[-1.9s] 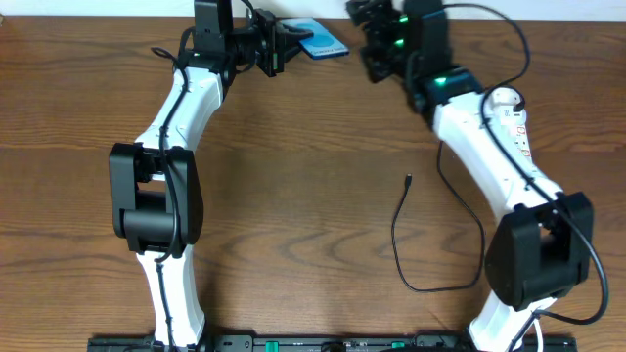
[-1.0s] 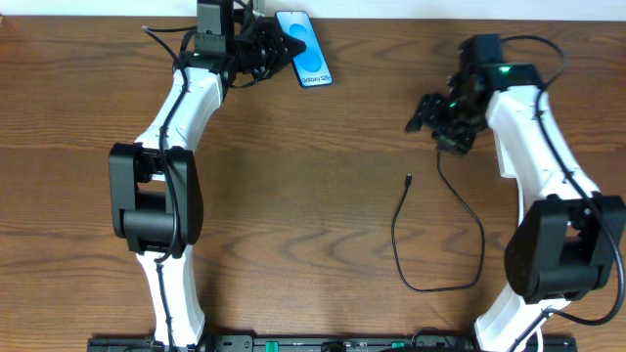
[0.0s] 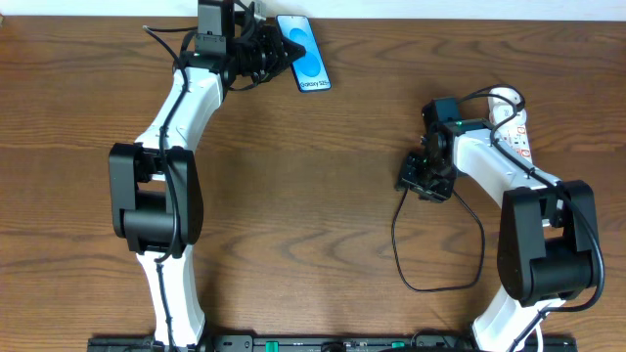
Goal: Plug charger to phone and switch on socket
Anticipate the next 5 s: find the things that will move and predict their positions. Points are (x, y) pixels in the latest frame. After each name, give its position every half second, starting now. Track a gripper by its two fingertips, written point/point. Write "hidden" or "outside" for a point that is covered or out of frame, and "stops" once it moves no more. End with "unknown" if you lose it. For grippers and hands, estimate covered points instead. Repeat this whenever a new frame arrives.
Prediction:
blue Galaxy smartphone: (303, 54) (303, 54) (303, 55) (303, 55) (303, 55) (308, 42) (319, 27) (332, 24) (335, 24) stops
black charging cable: (447, 198) (447, 198) (447, 198) (447, 198) (447, 198) (445, 195) (433, 182) (415, 167) (405, 162) (402, 161) (400, 160)
left gripper: (305, 50)/(300, 55) (305, 50)/(300, 55) (305, 51)/(300, 56) (305, 51)/(300, 56) (305, 51)/(300, 56) (310, 39)/(305, 44) (321, 20)/(316, 26) (332, 16)/(328, 22) (336, 17)/(333, 22) (338, 14)/(334, 21) (341, 14)/(337, 21)
right gripper: (397, 187)/(422, 198) (400, 185)/(417, 194) (402, 184)/(412, 191) (401, 186)/(409, 191) (400, 187)/(407, 191) (397, 181)/(402, 186) (384, 146)/(388, 151) (365, 108)/(369, 111) (349, 97)/(352, 101) (346, 94)/(349, 98) (342, 93)/(344, 97)

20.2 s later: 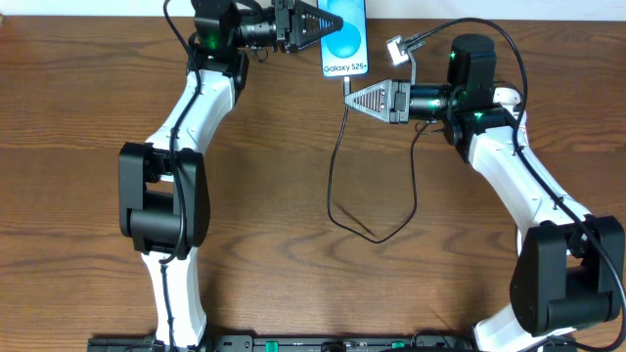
blue Galaxy smartphone: (343, 30) (343, 30) (343, 30) (343, 30) (344, 30) (344, 30) (345, 31) (345, 30) (347, 33) (340, 52) (328, 89)
black charging cable: (398, 161) (398, 161) (398, 161) (398, 161) (398, 161) (397, 161) (397, 161) (399, 160) (399, 162) (400, 169) (401, 182)
left gripper: (343, 22)/(339, 27) (343, 22)/(339, 27) (343, 22)/(339, 27) (343, 22)/(339, 27) (344, 22)/(340, 28) (344, 22)/(340, 28) (346, 22)/(342, 28) (346, 21)/(342, 27) (348, 25)/(344, 31) (342, 48)/(337, 53) (330, 87)/(324, 92)
right gripper: (345, 98)/(348, 102) (345, 98)/(348, 102) (345, 98)/(348, 101) (344, 98)/(347, 101) (344, 98)/(347, 101) (344, 97)/(347, 101) (344, 97)/(347, 101) (347, 93)/(350, 97) (347, 87)/(350, 91) (351, 94)/(356, 100) (372, 102)/(381, 112)

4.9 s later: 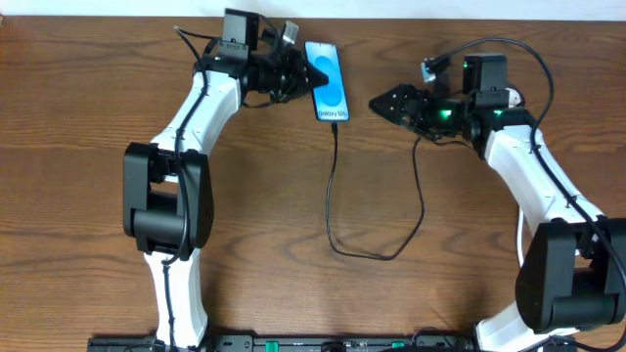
blue Galaxy smartphone: (327, 81) (331, 111) (337, 135) (339, 141) stops
black charging cable: (400, 179) (404, 190) (407, 199) stops
left gripper: (329, 79)/(323, 84) (333, 109)/(326, 113) (339, 132)/(331, 135) (343, 138)/(333, 141) (341, 139)/(330, 141) (340, 139)/(327, 141) (339, 129)/(319, 130) (302, 89)/(286, 93) (294, 64)/(273, 68) (289, 49)/(266, 53) (289, 49)/(266, 53)
right gripper: (370, 103)/(377, 110) (378, 101)/(392, 116) (384, 101)/(404, 119) (387, 102)/(406, 120) (388, 104)/(407, 122) (388, 108)/(408, 125) (405, 131)/(430, 144) (456, 122)/(489, 136) (513, 125)/(553, 151) (545, 126)/(586, 160) (537, 125)/(573, 160)

